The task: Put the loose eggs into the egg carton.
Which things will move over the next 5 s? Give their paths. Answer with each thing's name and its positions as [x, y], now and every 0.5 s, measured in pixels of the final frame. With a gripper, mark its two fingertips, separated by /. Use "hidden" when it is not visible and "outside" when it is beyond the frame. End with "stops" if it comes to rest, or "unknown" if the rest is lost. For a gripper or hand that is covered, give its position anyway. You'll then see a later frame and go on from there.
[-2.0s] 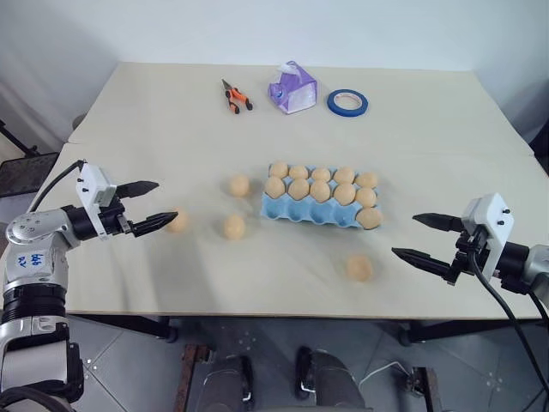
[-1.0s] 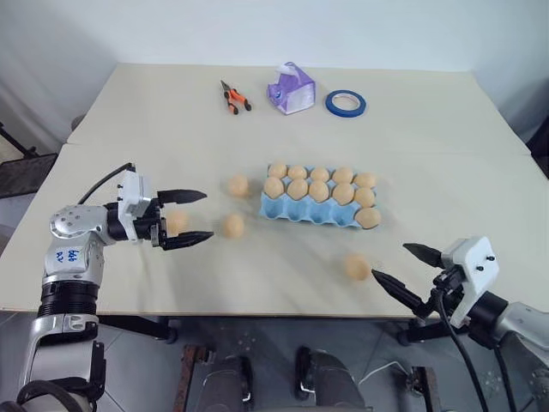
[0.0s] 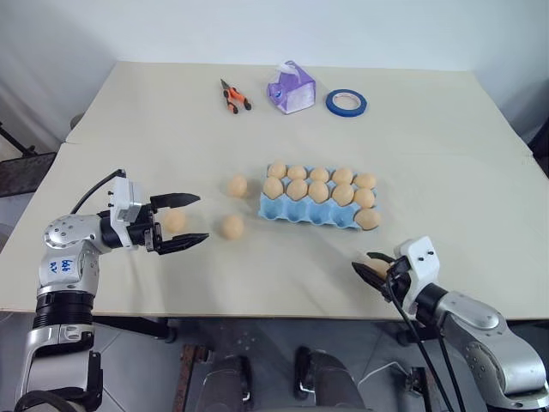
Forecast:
brown egg: [377, 270] [370, 221] [347, 207] [335, 210] [335, 210] [337, 211] stops
brown egg: [173, 221] [171, 221] [170, 221] [164, 224] [164, 224] [166, 223] [171, 223] [175, 215] [260, 167] [318, 182] [317, 208]
left gripper: [201, 198]/[209, 234] [203, 191]/[213, 228] [197, 192]/[209, 228] [193, 192]/[207, 228] [129, 210]/[157, 236] [111, 216]/[144, 239] [163, 201]/[190, 222] [174, 205]/[194, 217] [259, 155]/[277, 175] [318, 171]/[337, 191] [324, 167]/[339, 198]
right gripper: [366, 253]/[352, 263] [360, 205]/[345, 215] [341, 190]/[323, 201] [344, 191]/[318, 213] [376, 205]/[353, 234] [375, 208]/[356, 240] [373, 209]/[353, 241] [379, 206]/[358, 238] [380, 207]/[359, 239] [389, 214]/[364, 244] [390, 213]/[365, 243]

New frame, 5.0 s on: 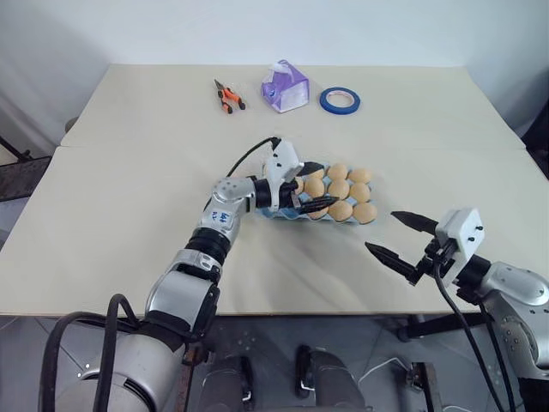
brown egg: hidden hidden [232, 225] [232, 225] [228, 225] [236, 218] [283, 186] [294, 196] [293, 208] [294, 208] [298, 209]
left gripper: [324, 167]/[339, 198] [248, 192]/[269, 219] [173, 218]/[199, 240] [166, 215]/[194, 237] [227, 203]/[250, 224] [233, 207]/[252, 221] [281, 176]/[300, 192] [287, 174]/[305, 198] [235, 176]/[257, 202] [178, 177]/[203, 201] [176, 176]/[201, 200]
right gripper: [390, 213]/[365, 243] [382, 214]/[361, 246] [375, 215]/[357, 249] [371, 215]/[354, 250] [372, 219]/[355, 252] [377, 220]/[357, 253] [378, 218]/[358, 251] [380, 220]/[359, 252] [379, 219]/[358, 251] [377, 217]/[357, 250] [374, 215]/[353, 247]

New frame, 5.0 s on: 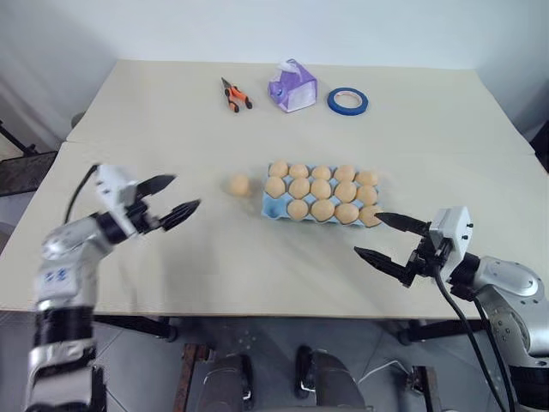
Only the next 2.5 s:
brown egg: [239, 185] [235, 185] [235, 185] [260, 185] [268, 205] [267, 205]
left gripper: [176, 176]/[201, 200] [229, 165]/[251, 185] [234, 174]/[250, 188] [265, 168]/[276, 190] [270, 169]/[281, 198] [266, 154]/[279, 185]

